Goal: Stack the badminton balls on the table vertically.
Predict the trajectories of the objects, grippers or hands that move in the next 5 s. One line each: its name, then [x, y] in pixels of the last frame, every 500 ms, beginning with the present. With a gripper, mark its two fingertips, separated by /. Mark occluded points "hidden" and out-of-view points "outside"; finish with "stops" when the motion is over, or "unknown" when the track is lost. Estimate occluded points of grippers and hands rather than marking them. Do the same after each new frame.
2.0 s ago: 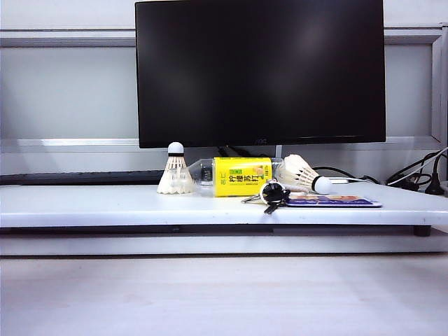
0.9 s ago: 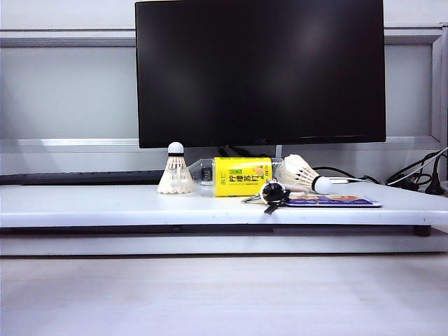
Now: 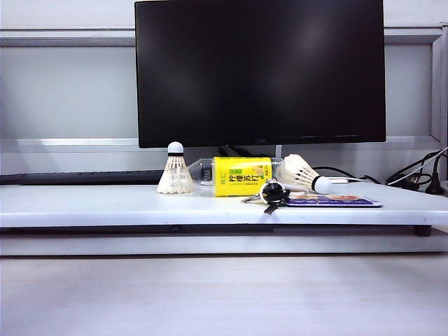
robot's left gripper: outside outside outside [176, 38]/[178, 46] [237, 50]/[236, 58] [284, 100]/[281, 109] [326, 121]/[322, 133] [330, 107]/[333, 115] [301, 104]/[307, 109] [241, 82]/[246, 84] [185, 93]/[191, 93]
robot's right gripper: outside outside outside outside [414, 89]/[414, 89] [430, 108]/[430, 108] [435, 115]/[435, 115] [441, 115]/[441, 115] [431, 119]/[432, 119] [367, 107]/[378, 112] [323, 120]/[340, 128]

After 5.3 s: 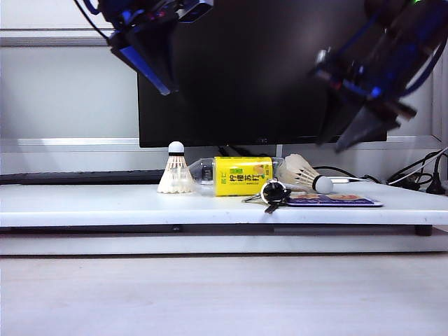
white feather shuttlecock: [303, 175] [303, 175] [303, 175] [303, 175] [303, 175] [303, 175] [303, 174] [299, 164] [272, 93] [249, 76] [229, 95]
robot's left gripper: [174, 96]/[180, 94] [174, 91]/[180, 88] [177, 89]/[184, 86] [181, 82]/[186, 78] [178, 73]/[183, 67] [178, 73]/[183, 67] [178, 73]/[183, 67] [175, 76]/[180, 71] [158, 87]/[162, 85] [158, 93]/[162, 91] [135, 116]/[139, 117]
robot's right gripper: [318, 144]/[334, 151] [319, 159]/[335, 163] [316, 163]/[337, 166] [314, 177]/[335, 179] [312, 175]/[331, 176] [314, 185]/[329, 186] [309, 192]/[319, 192] [319, 184]/[329, 184] [284, 86]/[294, 95] [255, 51]/[262, 67] [240, 76]/[247, 92]

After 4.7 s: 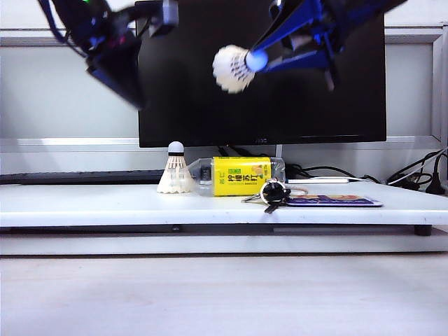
white feather shuttlecock: [237, 68] [212, 91] [183, 86] [184, 107] [177, 105] [176, 109] [176, 111] [178, 110] [158, 115] [159, 112] [174, 124]
robot's left gripper: [148, 112]/[152, 111] [113, 85]/[117, 84] [70, 68]/[77, 65] [77, 67]/[85, 63] [75, 95]/[83, 92] stops
robot's right gripper: [251, 52]/[258, 68] [207, 59]/[212, 76] [187, 60]/[192, 76] [182, 76]/[187, 90] [163, 72]/[165, 85] [163, 77]/[165, 89] [163, 80]/[166, 92] [163, 77]/[164, 87] [149, 86]/[148, 96] [151, 78]/[150, 88] [164, 92]/[164, 102]

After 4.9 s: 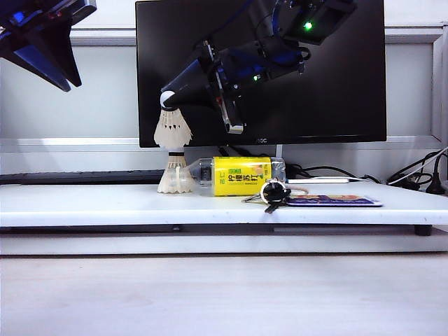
white feather shuttlecock: [172, 123] [182, 127] [184, 130] [183, 127] [178, 131] [176, 150] [179, 155] stops
robot's left gripper: [76, 95]/[84, 91] [75, 95]/[84, 91] [76, 95]/[84, 91] [75, 95]/[83, 91] [74, 96]/[82, 92] [74, 96]/[82, 92] [75, 95]/[84, 91] [96, 52]/[102, 44] outside outside outside
robot's right gripper: [162, 91]/[163, 101] [169, 97]/[170, 107] [171, 100]/[172, 110] [170, 97]/[171, 107] [165, 101]/[166, 111] [164, 100]/[165, 114] [159, 73]/[159, 90] outside outside outside outside

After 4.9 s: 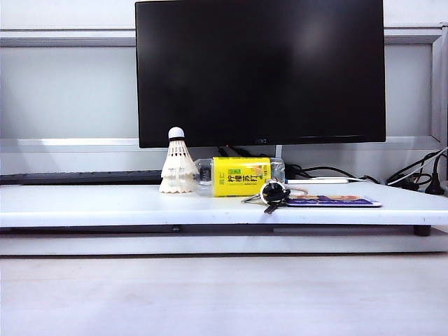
robot's right gripper: outside outside [427, 38]/[432, 39] [440, 90]/[446, 91] outside [441, 126]/[445, 127] outside outside outside outside outside

